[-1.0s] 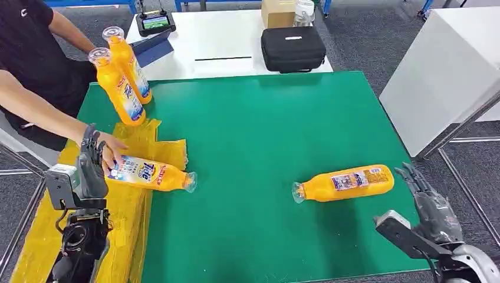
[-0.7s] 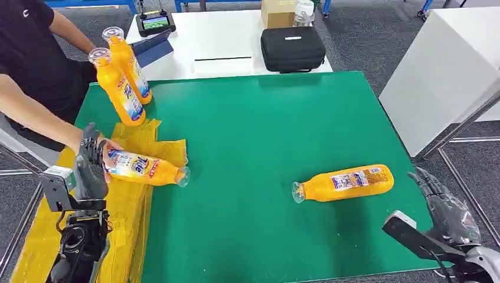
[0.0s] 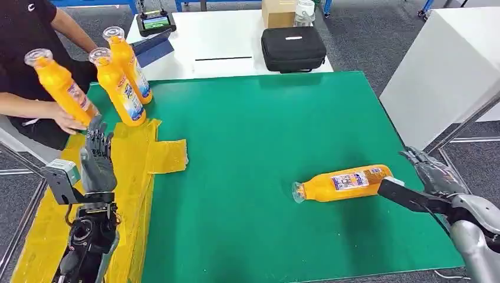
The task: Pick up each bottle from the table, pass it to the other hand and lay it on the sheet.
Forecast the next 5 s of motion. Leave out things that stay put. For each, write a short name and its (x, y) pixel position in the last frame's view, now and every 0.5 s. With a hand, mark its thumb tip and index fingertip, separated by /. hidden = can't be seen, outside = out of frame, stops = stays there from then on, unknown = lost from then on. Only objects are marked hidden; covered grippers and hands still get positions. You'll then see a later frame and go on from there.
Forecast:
orange detergent bottle: (66, 91) (85, 72) (92, 64) stops
orange detergent bottle: (345, 184) (345, 184) (345, 184) (345, 184) (340, 186) (329, 174) (317, 151) (258, 114) (208, 101) (182, 105) (163, 126)
left robot hand: (111, 134)/(99, 116) (114, 132)/(100, 114) (117, 129)/(103, 111) (122, 125)/(108, 106) (128, 116)/(114, 98) (137, 120)/(123, 101) (147, 133)/(134, 113) (179, 146)/(158, 109) (190, 144)/(165, 103) (193, 141)/(165, 102) (183, 140)/(158, 106)
right robot hand: (388, 188)/(400, 152) (376, 193)/(379, 154) (369, 198)/(366, 157) (366, 202)/(359, 162) (357, 203)/(351, 167) (340, 196)/(341, 161) (319, 184)/(330, 148) (262, 155)/(274, 117) (221, 146)/(228, 104) (203, 150)/(207, 108) (189, 159)/(195, 119)
human hand on the left: (77, 112)/(86, 127) (87, 70)/(97, 77) (94, 54)/(106, 57) (100, 55)/(113, 57) stops
human hand on the right: outside (95, 38)/(107, 42) (107, 37)/(120, 41) (127, 34)/(142, 38) outside outside (127, 39)/(136, 43) (127, 37)/(135, 41) (127, 37)/(135, 41) outside outside

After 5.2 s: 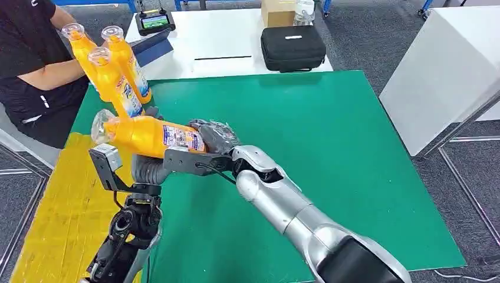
orange detergent bottle: (153, 137) (147, 138) (145, 138) (143, 141) (142, 146) (136, 145) (126, 141) (110, 142) (97, 143) (127, 160) (146, 171)
left robot hand: (177, 141)/(155, 108) (179, 145)/(158, 111) (180, 147)/(159, 113) (176, 147)/(157, 118) (169, 148)/(153, 127) (161, 149)/(145, 128) (143, 140)/(124, 122) (126, 137)/(101, 118) (116, 138)/(76, 117) (141, 168)/(132, 139) (158, 183)/(167, 157)
right robot hand: (181, 163)/(188, 124) (176, 163)/(182, 122) (174, 163)/(179, 121) (172, 165)/(175, 125) (168, 170)/(169, 131) (163, 174)/(167, 137) (166, 185)/(178, 145) (181, 195)/(190, 159) (198, 197)/(202, 163) (206, 189)/(209, 154) (218, 184)/(220, 148)
human hand on the left: (102, 56)/(113, 59) (100, 56)/(112, 59) (100, 55)/(112, 58) (99, 54)/(110, 57) (97, 53)/(108, 56) (83, 74)/(88, 78) (55, 93)/(62, 116) (52, 96)/(55, 121) (54, 98)/(59, 119) (56, 104)/(56, 112) (74, 116)/(72, 124)

